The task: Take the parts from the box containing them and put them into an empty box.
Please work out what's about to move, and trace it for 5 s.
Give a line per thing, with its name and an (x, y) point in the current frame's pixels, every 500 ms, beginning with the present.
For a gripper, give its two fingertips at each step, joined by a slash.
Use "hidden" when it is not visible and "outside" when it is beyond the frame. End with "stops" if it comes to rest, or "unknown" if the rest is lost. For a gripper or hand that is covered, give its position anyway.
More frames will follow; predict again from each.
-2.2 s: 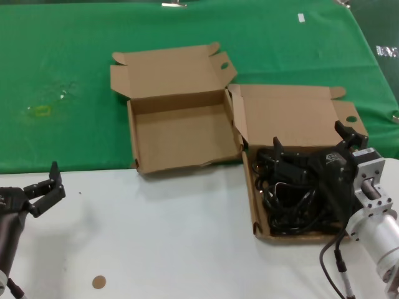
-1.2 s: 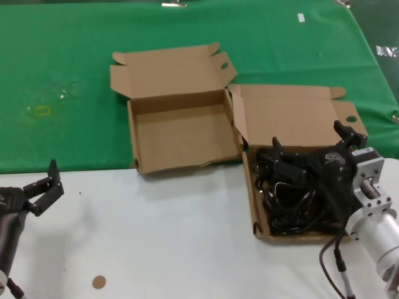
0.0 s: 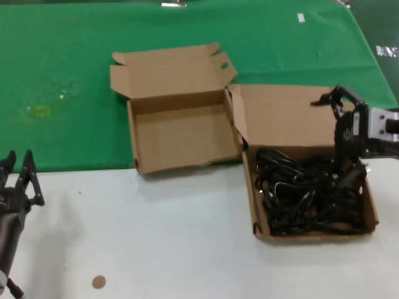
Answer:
bundled black power cord: (304, 202) (304, 202) (304, 202) (304, 201) (303, 194) (295, 168) (252, 133) (189, 118) (173, 117) (177, 118) (176, 130)
robot's right gripper: (311, 170)/(314, 107) (330, 206)/(312, 145) (332, 215)/(315, 162) (328, 211)/(316, 174) (320, 196)/(315, 180) (315, 179)/(312, 169) (260, 137)/(259, 128) (188, 121)/(187, 112) (179, 123)/(178, 114) (185, 123)/(184, 115) (186, 123)/(184, 111)

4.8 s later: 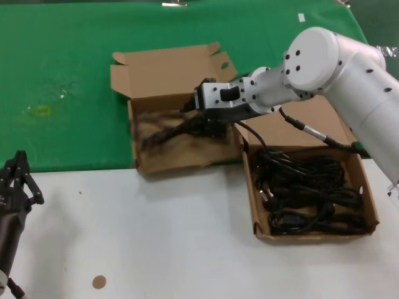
robot's left gripper: (21, 155)/(27, 154) (21, 155)/(27, 154) (21, 155)/(27, 154) (19, 155)/(29, 154) (11, 157)/(36, 155) outside/(50, 159) outside/(55, 161) stops
robot's right gripper: (186, 123)/(184, 112) (189, 123)/(186, 101) (192, 124)/(187, 83) (184, 134)/(183, 77) (169, 138)/(185, 77) (176, 133)/(209, 80) (205, 130)/(253, 90) (252, 134)/(309, 111) (278, 140)/(337, 125) stops

